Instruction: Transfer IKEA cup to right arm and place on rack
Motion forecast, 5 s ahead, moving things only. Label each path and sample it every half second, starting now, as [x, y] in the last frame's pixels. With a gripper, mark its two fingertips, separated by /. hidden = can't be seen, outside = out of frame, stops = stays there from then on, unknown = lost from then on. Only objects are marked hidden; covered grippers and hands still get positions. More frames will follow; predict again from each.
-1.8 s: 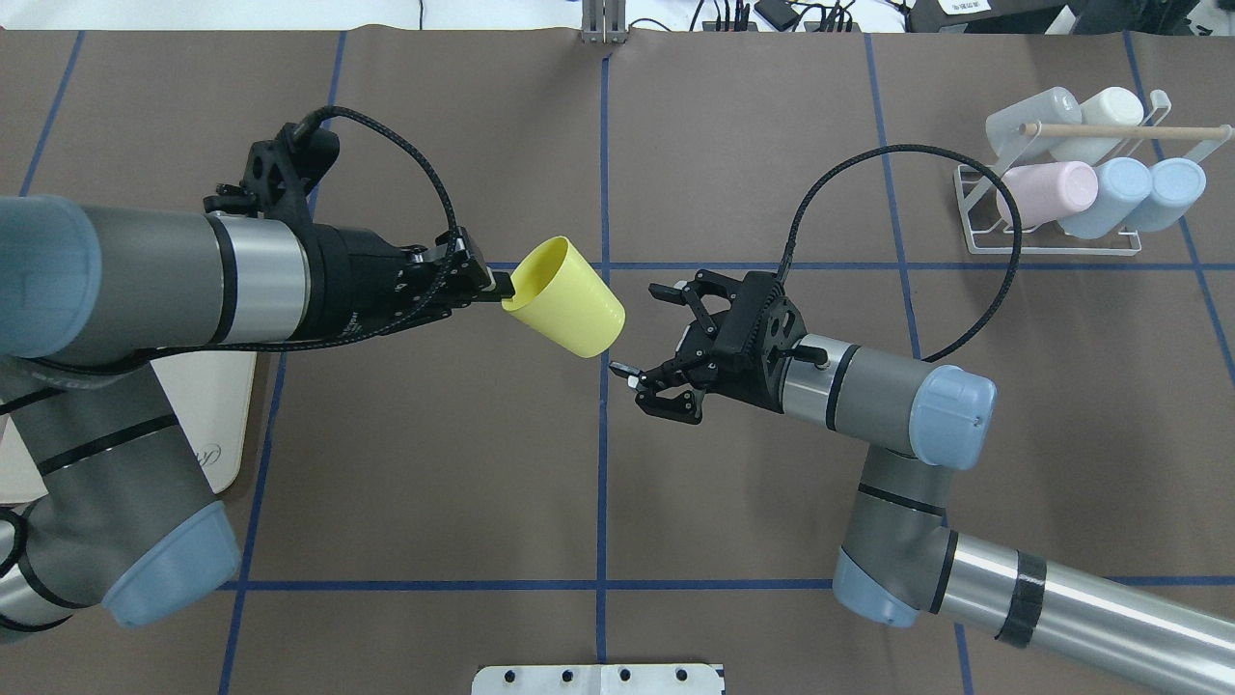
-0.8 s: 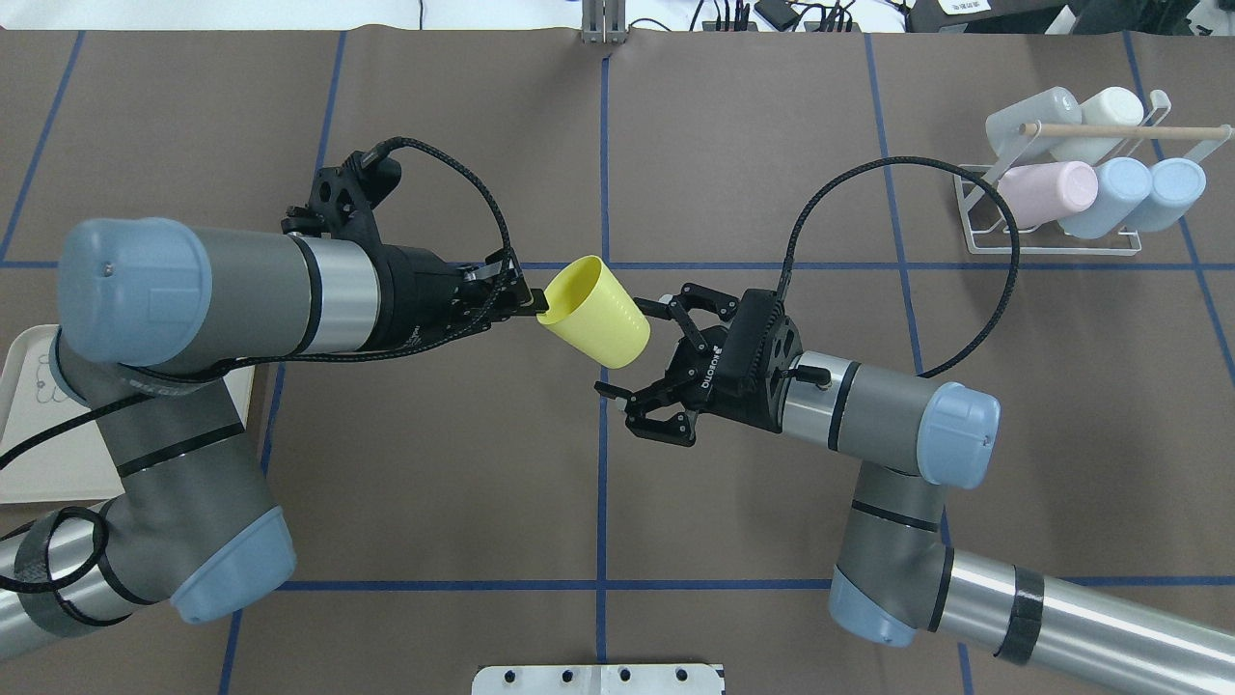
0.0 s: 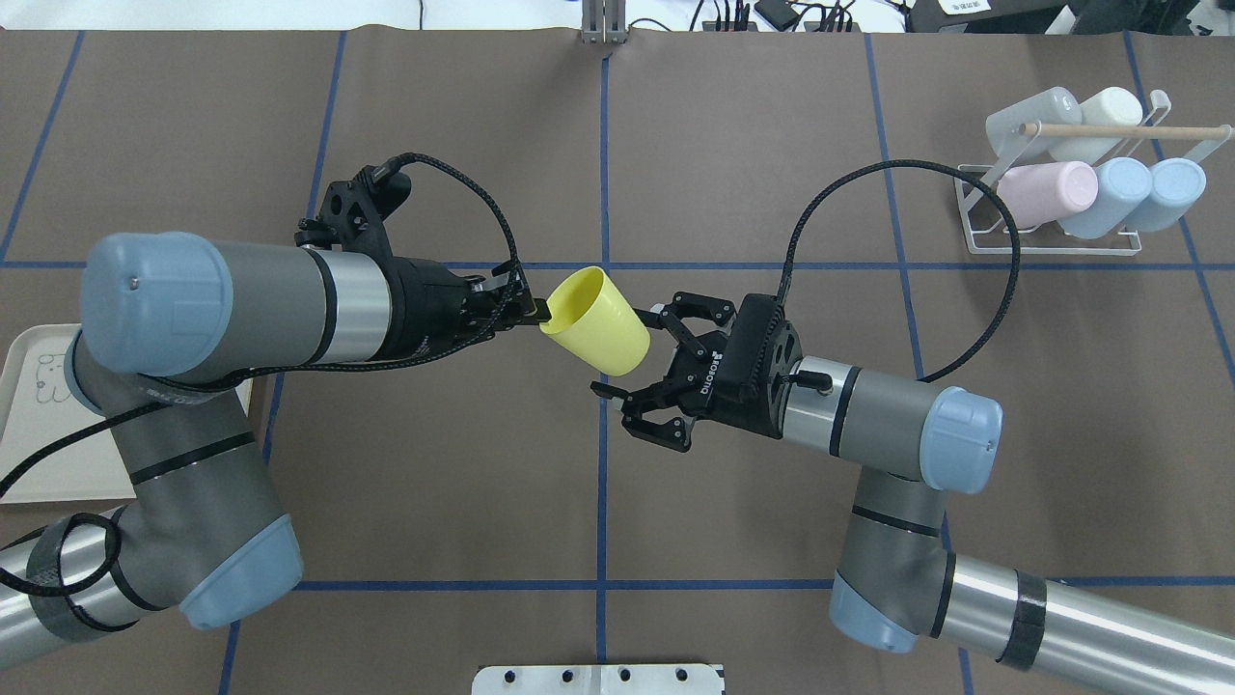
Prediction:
yellow plastic cup: [596, 320] [596, 320] [596, 322] [598, 322] [607, 325] [623, 318] [676, 263] [834, 158] [982, 108] [1130, 63] [1228, 31]
robot's left gripper: [542, 312]/[542, 311] [542, 313]/[543, 312] [542, 312]/[543, 312] [543, 312]/[544, 312] [531, 316]/[551, 303] [460, 329]/[529, 294] [324, 335]/[402, 321] [228, 321]/[309, 326] [134, 290]/[219, 312] [124, 285]/[209, 308] [136, 298]/[218, 320]
robot's right gripper: [593, 388]/[625, 315] [595, 382]/[622, 320] [595, 384]/[624, 317] [597, 376]/[621, 320] [609, 378]/[633, 323] [625, 370]/[650, 317] [677, 318]/[705, 266] [853, 203]/[875, 146] [1093, 116]/[1104, 49] outside outside

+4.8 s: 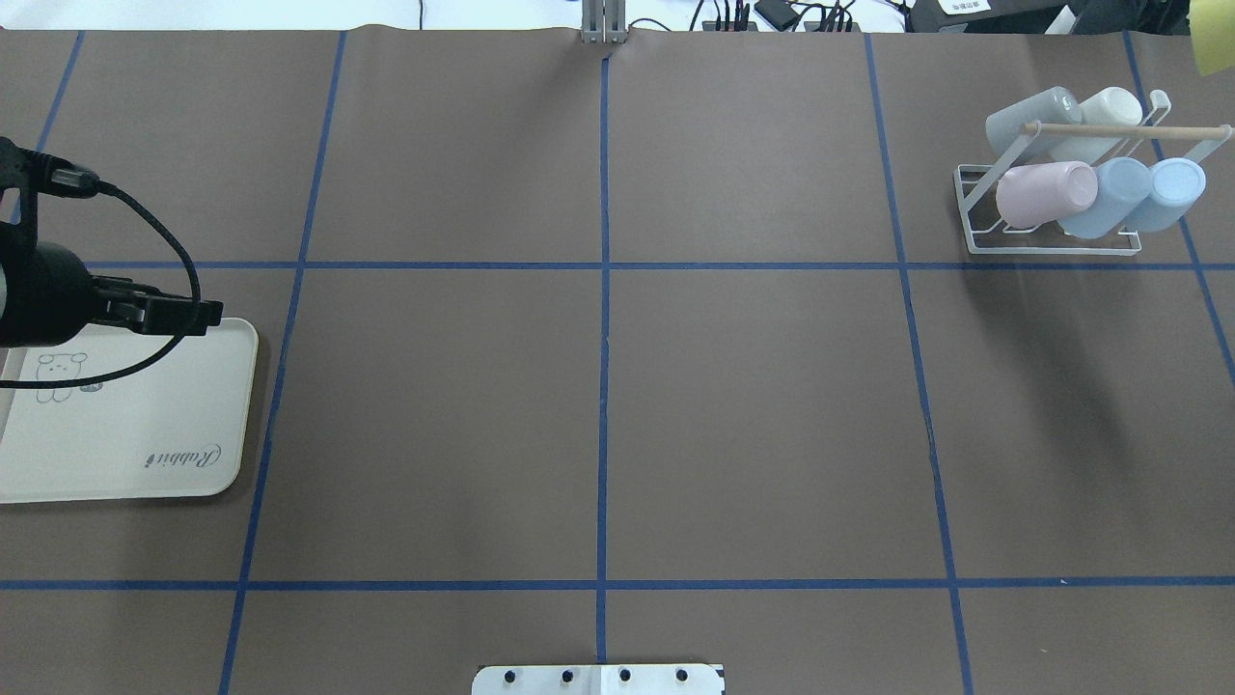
yellow plastic cup: [1223, 35] [1232, 29] hidden hidden [1212, 68] [1199, 61] [1190, 64] [1185, 73] stops
robot's left gripper: [131, 291]/[214, 313] [139, 300]/[220, 322] [132, 303]/[213, 326] [130, 302]/[211, 325] [135, 310]/[215, 333] [142, 322]/[220, 344] [150, 324]/[227, 346] stops
robot's right gripper: outside outside outside outside outside outside/[1233, 5] outside/[1219, 17] outside/[1216, 23] stops

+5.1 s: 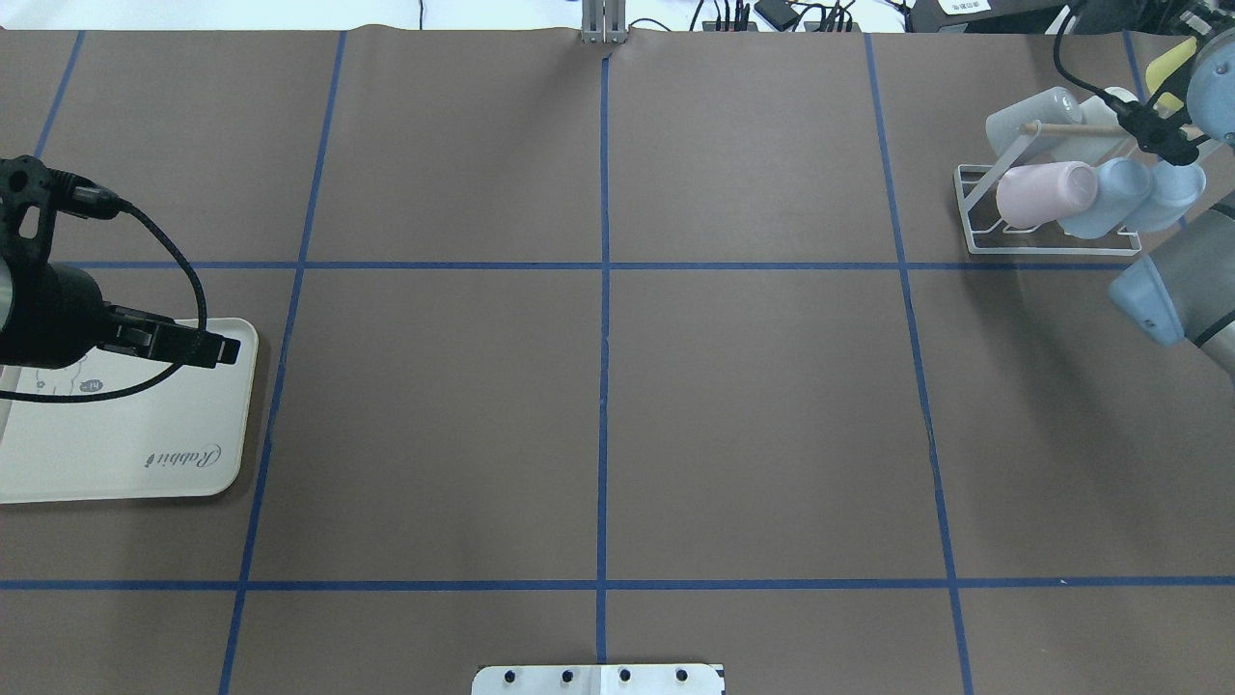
yellow plastic cup: [1177, 77] [1174, 79] [1170, 84] [1166, 90] [1162, 96] [1158, 101] [1154, 107] [1150, 113] stops
robot's right gripper: outside/[1207, 25] outside/[1203, 29] outside/[1198, 34] outside/[1197, 39] [1233, 76]/[1186, 46] [1231, 80]/[1184, 52] [1225, 82]/[1180, 52] [1230, 90]/[1169, 43] [1228, 75]/[1168, 25] outside outside

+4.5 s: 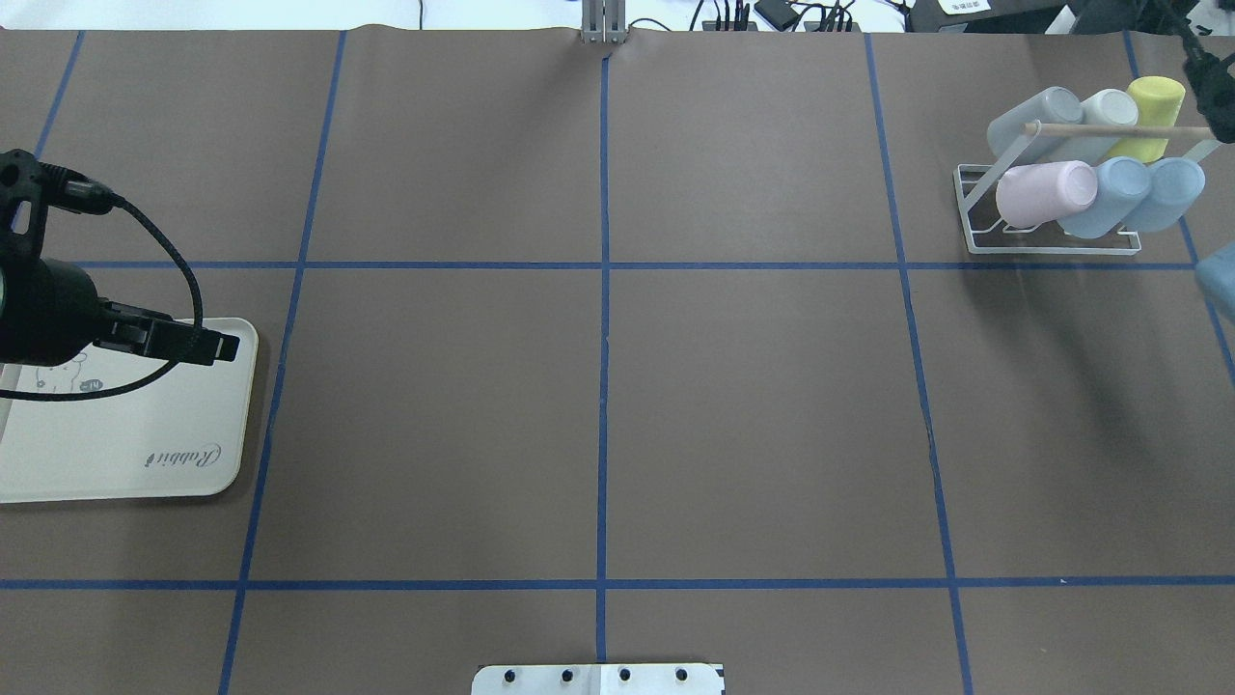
robot's left gripper: [155, 327]/[231, 349] [150, 324]/[227, 346] [139, 315]/[216, 336] [9, 270]/[88, 304] outside outside outside outside outside outside outside

